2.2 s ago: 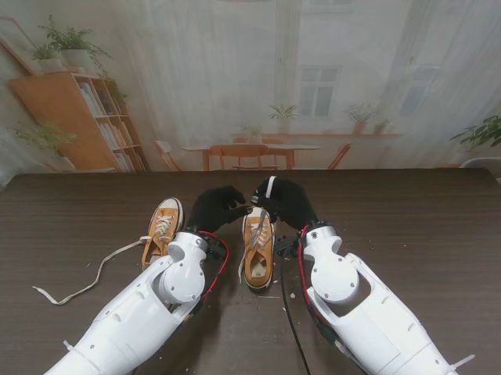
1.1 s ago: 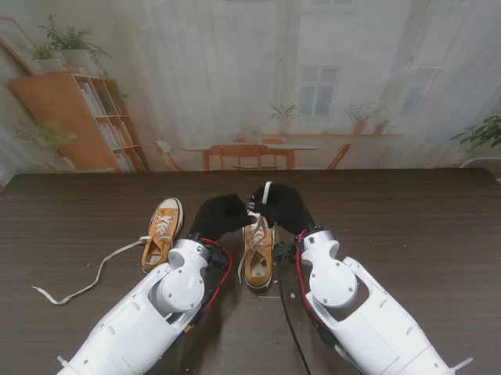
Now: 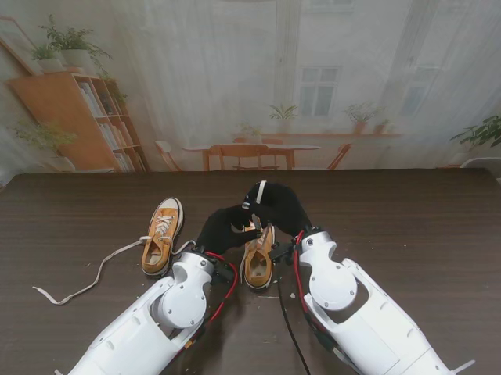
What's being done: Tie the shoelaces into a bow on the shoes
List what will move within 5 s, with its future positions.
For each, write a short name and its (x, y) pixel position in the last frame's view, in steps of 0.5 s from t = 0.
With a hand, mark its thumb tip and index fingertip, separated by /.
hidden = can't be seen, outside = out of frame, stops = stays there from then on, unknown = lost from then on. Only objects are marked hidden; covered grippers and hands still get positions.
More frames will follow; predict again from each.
left black-gloved robot hand: (260, 233)/(252, 220) (264, 233)/(255, 223) (259, 238)/(252, 222) (258, 244)/(253, 226) (260, 249)/(258, 232) (257, 246)/(255, 224) (247, 240)/(253, 229) (252, 242)/(252, 232) (260, 246)/(255, 230) (259, 243)/(255, 218) (253, 231)/(249, 213)

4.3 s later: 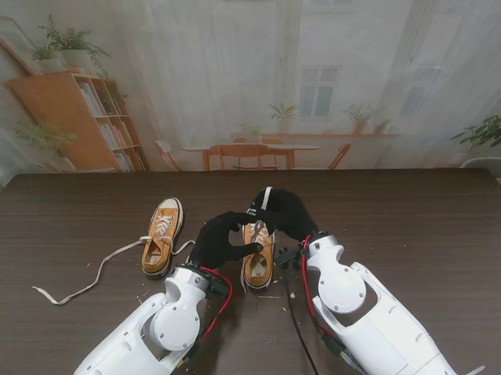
left black-gloved robot hand: (261, 248)/(258, 220) (255, 235)/(251, 214) (249, 223)/(244, 209) (251, 225)/(248, 210) (250, 234)/(249, 217) (257, 238)/(251, 218) (259, 242)/(254, 221) (261, 246)/(257, 227) (261, 247)/(257, 230) (261, 248)/(258, 234) (253, 244)/(251, 230)

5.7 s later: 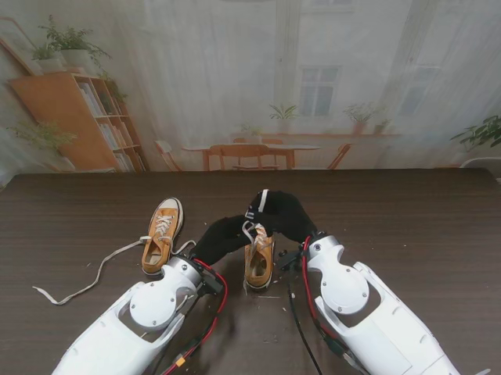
left black-gloved robot hand: (254, 238)/(252, 224) (247, 255)/(260, 241) (245, 254)/(243, 241) (235, 240)/(232, 228) (245, 239)/(242, 229) (261, 240)/(260, 232) (263, 235)/(260, 226) (251, 225)/(248, 213) (245, 218)/(242, 207) (242, 210)/(237, 202) (242, 205)/(235, 198)
right black-gloved robot hand: (247, 216)/(250, 209) (247, 217)/(250, 210) (247, 220)/(249, 213) (255, 213)/(258, 206) (260, 210)/(263, 203) (258, 214)/(261, 206) (255, 218)/(258, 211) (257, 219)/(261, 212) (258, 223)/(262, 215) (259, 227)/(262, 219) (260, 228)/(264, 220)

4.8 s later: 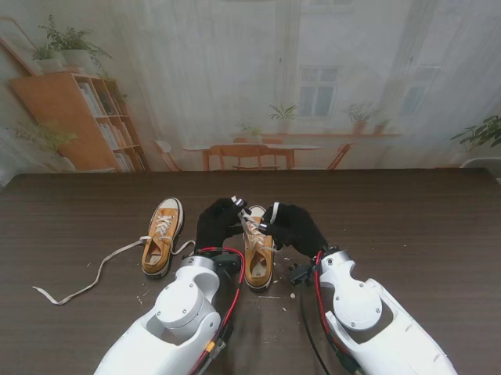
white shoelace: (255, 229) (255, 227) (254, 227) (254, 227) (254, 228) (254, 229) (256, 230) (255, 235) (256, 238) (256, 241) (257, 242)
left black-gloved robot hand: (242, 206)/(236, 200) (241, 204)/(234, 195) (239, 206)/(234, 195) (236, 208)/(230, 196) (234, 211)/(229, 198) (225, 211)/(218, 198) (214, 217)/(208, 205) (204, 224)/(197, 211) (194, 230)/(187, 216) (183, 231)/(176, 218) (177, 232)/(170, 219)
right black-gloved robot hand: (260, 228)/(264, 220) (261, 229)/(265, 221) (263, 228)/(267, 220) (267, 227)/(269, 220) (273, 227)/(276, 221) (281, 229)/(283, 220) (297, 229)/(297, 220) (304, 236)/(304, 228) (317, 242)/(315, 234) (328, 247)/(325, 238) (336, 252)/(333, 243)

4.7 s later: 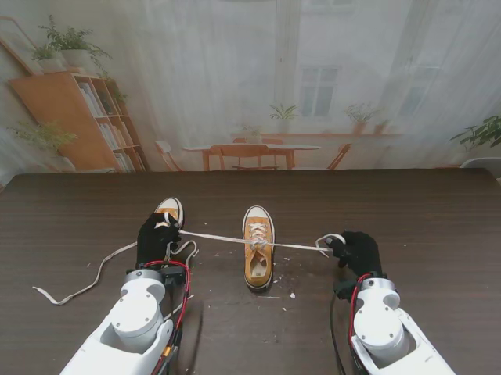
left black-gloved robot hand: (179, 230)/(171, 218) (176, 233)/(170, 220) (170, 233)/(165, 221) (170, 226)/(164, 213) (172, 220)/(163, 206) (164, 228)/(152, 218) (157, 244)/(144, 238) (167, 248)/(159, 238) (175, 263)/(170, 247) (183, 276)/(180, 256) (187, 278)/(184, 259)
right black-gloved robot hand: (330, 249)/(327, 240) (339, 253)/(337, 245) (345, 258)/(343, 251) (346, 256)/(345, 248) (356, 248)/(358, 240) (357, 248)/(364, 240) (345, 255)/(352, 246) (322, 255)/(324, 245) (305, 261)/(304, 244) (290, 267)/(286, 243) (286, 266)/(284, 250)

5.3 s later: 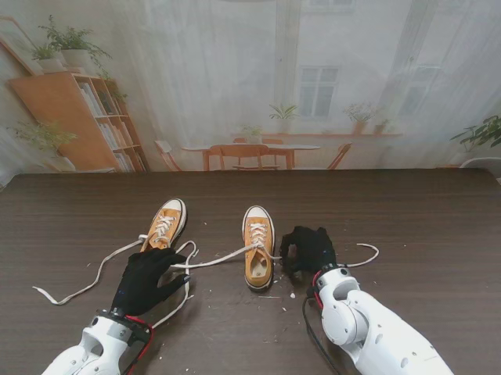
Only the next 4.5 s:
left black-gloved robot hand: (189, 277)/(186, 259) (190, 273)/(187, 255) (193, 271)/(190, 253) (211, 263)/(208, 243) (237, 258)/(233, 235) (237, 256)/(235, 237) (237, 255)/(236, 239) (236, 251)/(236, 238) (236, 243)/(234, 233) (247, 235)/(240, 228)
right black-gloved robot hand: (285, 264)/(283, 253) (283, 247)/(283, 237) (286, 233)/(291, 226) (285, 238)/(290, 231) (287, 239)/(291, 232) (287, 241)/(292, 233) stops

